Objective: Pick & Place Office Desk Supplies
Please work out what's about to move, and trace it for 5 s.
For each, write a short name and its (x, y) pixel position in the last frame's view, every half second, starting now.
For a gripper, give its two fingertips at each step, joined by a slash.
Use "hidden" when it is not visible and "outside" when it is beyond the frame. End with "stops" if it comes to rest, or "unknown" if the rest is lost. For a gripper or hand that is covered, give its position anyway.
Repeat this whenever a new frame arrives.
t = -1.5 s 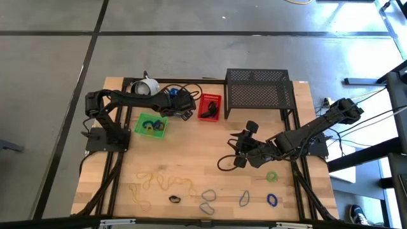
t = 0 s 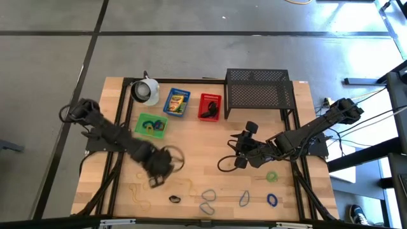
yellow rubber band: (146, 180) hidden hidden hidden hidden (146, 180) hidden hidden hidden hidden (186, 155)
robot's left gripper: (155, 168)/(156, 172) (150, 175)/(151, 179) (148, 175)/(150, 180) (146, 176)/(149, 180) (147, 178)/(149, 181) (149, 182)/(149, 183) (156, 175)/(156, 175) (163, 171)/(163, 171) (175, 161)/(175, 161) (183, 157)/(183, 157) (187, 155)/(187, 155)
robot's right gripper: (228, 144)/(231, 136) (226, 139)/(229, 132) (226, 135)/(229, 127) stops

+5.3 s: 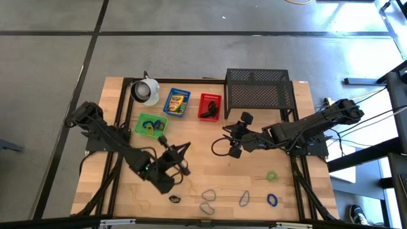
yellow rubber band: (189, 145) (189, 125) (203, 113) (213, 106) (212, 110) stops
robot's left gripper: (190, 142)/(190, 142) (190, 123)/(190, 123) (199, 106)/(199, 106) (210, 98)/(210, 98) (210, 103)/(210, 104) (208, 109)/(210, 114) (192, 157)/(193, 163) (152, 183)/(157, 187) (133, 198)/(139, 201) (140, 208)/(146, 212) (145, 203)/(146, 204)
robot's right gripper: (223, 134)/(226, 127) (223, 134)/(226, 126) (223, 128)/(227, 121) (223, 127)/(227, 120) (223, 127)/(227, 120) (224, 127)/(227, 120) (223, 130)/(226, 122) (223, 130)/(226, 122) (220, 126)/(224, 119) stops

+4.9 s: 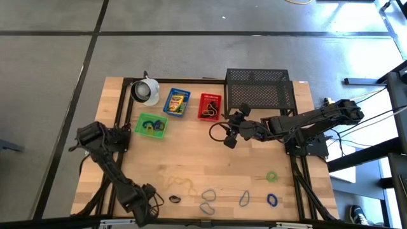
yellow rubber band: hidden hidden (172, 185) (197, 166) (202, 158) (204, 139) (206, 116) (212, 107) (212, 110) stops
robot's left gripper: (143, 203)/(146, 205) (147, 203)/(147, 203) (175, 180)/(175, 180) (202, 162)/(202, 162) (205, 155)/(205, 155) (203, 142)/(203, 142) (204, 115)/(204, 115) (207, 98)/(207, 98) (208, 101)/(208, 101) (208, 105)/(208, 105) (209, 107)/(210, 109)
robot's right gripper: (220, 124)/(223, 117) (219, 126)/(222, 119) (219, 126)/(222, 119) (219, 127)/(222, 120) (219, 126)/(223, 119) (219, 126)/(223, 119) (218, 135)/(220, 128) (218, 141)/(219, 134) stops

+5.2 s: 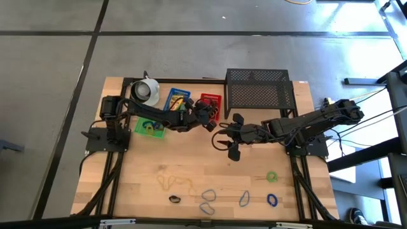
yellow rubber band: (165, 183) hidden hidden hidden hidden hidden hidden (186, 152) (190, 145) (199, 131) (207, 120)
robot's left gripper: (208, 107)/(211, 111) (214, 137)/(215, 143) (180, 174)/(181, 180) (164, 185)/(164, 192) (164, 185)/(163, 191) (164, 185)/(163, 188) (172, 180)/(172, 180) (186, 154)/(186, 154) (190, 142)/(190, 142) (201, 132)/(201, 132) (203, 108)/(203, 108)

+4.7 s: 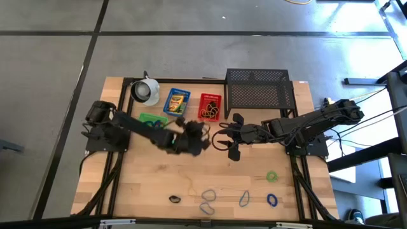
yellow rubber band: (204, 125) (209, 117) (213, 111) (212, 112) stops
black hair tie: (175, 199) (175, 199) (175, 199) (175, 199) (175, 199) (175, 199) (175, 199) hidden hidden hidden (194, 160)
robot's left gripper: (204, 123)/(204, 123) (208, 104)/(208, 104) (211, 107)/(211, 107) (212, 109)/(213, 111) (212, 120)/(214, 125) (202, 166)/(201, 172) (180, 194)/(180, 201) (176, 199)/(176, 206) (173, 189)/(172, 194) (180, 189)/(179, 189) (195, 157)/(195, 157)

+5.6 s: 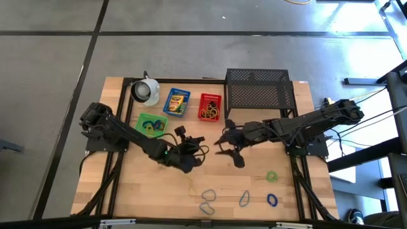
black hair tie: (202, 139) (207, 121) (210, 104) (211, 106) (211, 109) (211, 113) stops
robot's left gripper: (202, 138)/(202, 138) (209, 121)/(209, 121) (209, 103)/(209, 103) (210, 109)/(210, 109) (209, 108)/(211, 111) (208, 108)/(210, 112) (202, 137)/(202, 141) (195, 150)/(195, 154) stops
robot's right gripper: (215, 154)/(214, 146) (220, 168)/(216, 160) (222, 169)/(218, 161) (223, 169)/(219, 161) (223, 169)/(219, 161) (222, 169)/(218, 161) (217, 171)/(213, 163) (244, 172)/(245, 165) (266, 178)/(270, 172) (268, 183)/(272, 178) (267, 182)/(269, 178)

